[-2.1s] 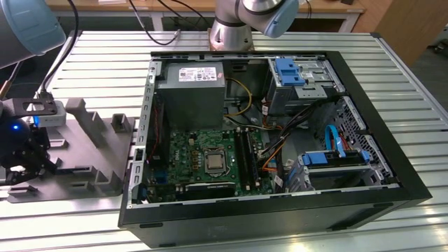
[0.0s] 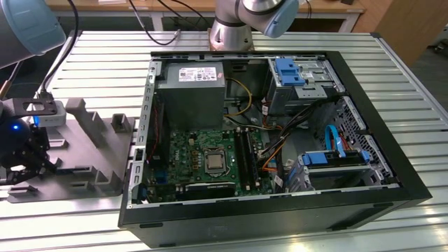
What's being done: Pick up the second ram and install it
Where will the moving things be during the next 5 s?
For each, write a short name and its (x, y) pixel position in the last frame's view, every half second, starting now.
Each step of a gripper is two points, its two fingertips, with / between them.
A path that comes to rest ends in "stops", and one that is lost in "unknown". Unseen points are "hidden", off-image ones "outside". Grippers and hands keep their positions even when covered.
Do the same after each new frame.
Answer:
blue RAM stick: (56, 172) (54, 171) (53, 171) (50, 169) (47, 166) (43, 162) (39, 158) (34, 153) (28, 148) (22, 143) (16, 137)
gripper: (56, 175)/(56, 176) (56, 174)/(56, 175) (55, 174)/(55, 175) (53, 172)/(53, 173) (49, 169)/(49, 170) (45, 166)/(45, 167) (40, 162)/(40, 163) (35, 158)/(34, 159) (29, 154)/(29, 155) (22, 149)/(22, 149) (15, 143)/(15, 144)

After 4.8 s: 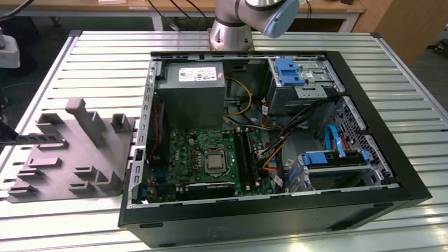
blue RAM stick: (19, 140) (11, 133) (3, 127) (1, 119) (0, 110) (0, 100) (0, 96) (0, 92) (0, 88) (0, 84) (0, 84)
gripper: (18, 145)/(18, 146) (11, 139)/(10, 140) (2, 133)/(2, 134) outside outside outside outside outside outside outside outside

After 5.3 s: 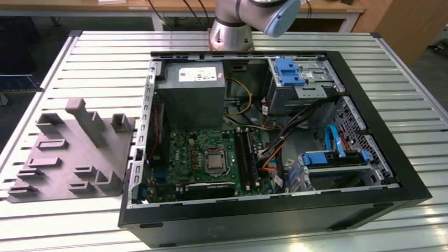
blue RAM stick: (0, 84) (0, 84) (5, 83) (16, 83) (28, 83) (40, 83) (51, 83) (64, 83) (78, 84) (91, 84) (104, 84)
gripper: outside outside (0, 92)/outside (11, 92)/(10, 92) (22, 91)/(22, 92) (34, 91)/(34, 92) (47, 90)/(47, 91) (61, 90)/(61, 91) (75, 90)/(75, 91) (89, 90)/(88, 91) (101, 91)/(100, 92)

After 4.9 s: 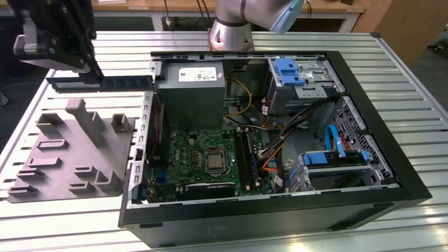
blue RAM stick: (102, 84) (116, 85) (133, 86) (145, 87) (160, 88) (174, 89) (188, 90) (200, 92) (209, 92) (214, 93) (215, 96)
gripper: (98, 91)/(98, 91) (111, 92)/(111, 92) (126, 92)/(126, 93) (140, 93)/(140, 94) (155, 94)/(155, 95) (169, 95)/(169, 96) (183, 96)/(183, 96) (197, 96)/(197, 97) (208, 97)/(208, 98) stops

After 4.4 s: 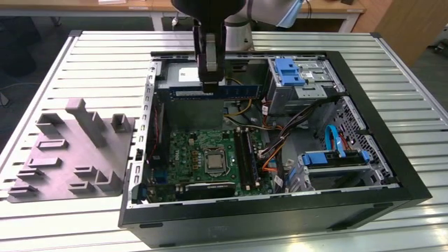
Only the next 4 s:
blue RAM stick: (214, 92) (215, 95) (216, 98) (217, 101) (217, 105) (218, 108) (218, 112) (218, 115) (218, 118)
gripper: (211, 97)/(211, 98) (211, 98)/(211, 98) (212, 101)/(212, 102) (214, 105)/(214, 106) (214, 109)/(214, 109) (214, 112)/(214, 113) (215, 116)/(215, 116) (216, 119)/(216, 120) (216, 122)/(216, 123)

